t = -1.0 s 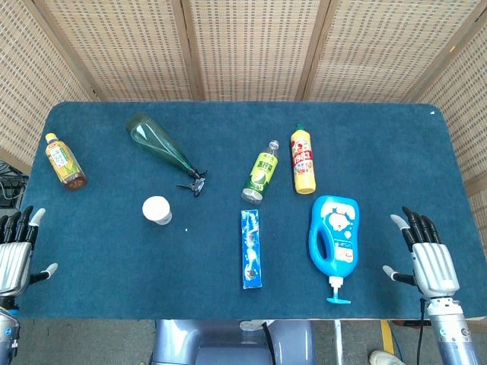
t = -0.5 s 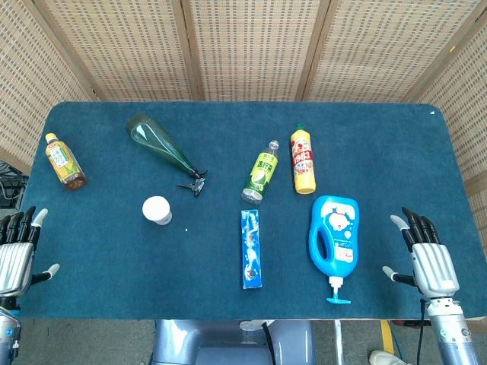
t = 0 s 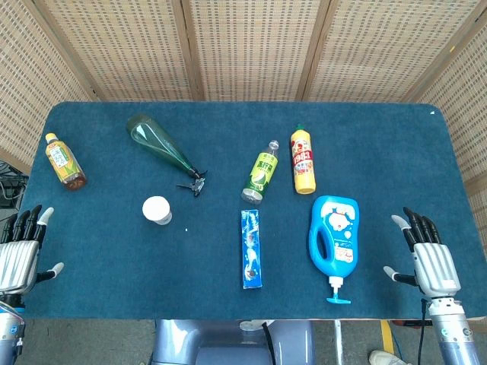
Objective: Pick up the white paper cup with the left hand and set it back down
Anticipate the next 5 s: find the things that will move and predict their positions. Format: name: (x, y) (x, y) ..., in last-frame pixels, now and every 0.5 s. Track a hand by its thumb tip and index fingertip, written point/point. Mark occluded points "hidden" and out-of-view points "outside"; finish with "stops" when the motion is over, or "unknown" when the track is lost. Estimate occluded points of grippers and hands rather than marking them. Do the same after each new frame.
white paper cup: (157, 211) (157, 211) (157, 211) (157, 211) (157, 211) (166, 213) (171, 217) (161, 218) (161, 224) (164, 229) (166, 231)
left robot hand: (62, 264)/(52, 208) (96, 248)/(95, 195) (134, 230)/(142, 184) (156, 225)/(164, 186) (155, 226)/(160, 193) (164, 224)/(165, 197) (168, 227)/(169, 204) (151, 232)/(153, 197) (156, 229)/(154, 186) (163, 233)/(169, 202) (173, 238)/(175, 209)
right robot hand: (384, 267)/(393, 216) (387, 266)/(397, 215) (389, 265)/(399, 214) (391, 265)/(403, 213) (390, 266)/(402, 214) (388, 267)/(398, 215) (386, 269)/(396, 216) stops

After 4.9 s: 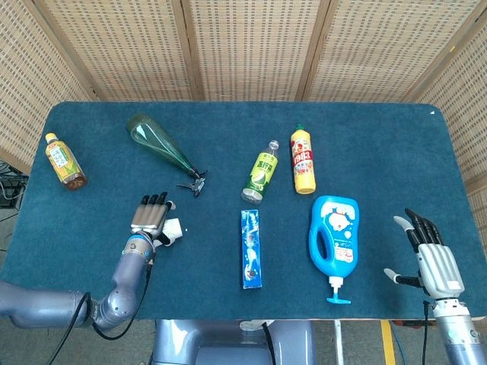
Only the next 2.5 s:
white paper cup: (166, 231) (167, 231) (177, 217) (171, 215) (159, 221) (154, 224)
left robot hand: (173, 238)/(174, 208) (177, 238)/(179, 215) (186, 225)/(187, 203) (179, 223)/(180, 199) (164, 230)/(164, 199) (149, 227)/(141, 184)

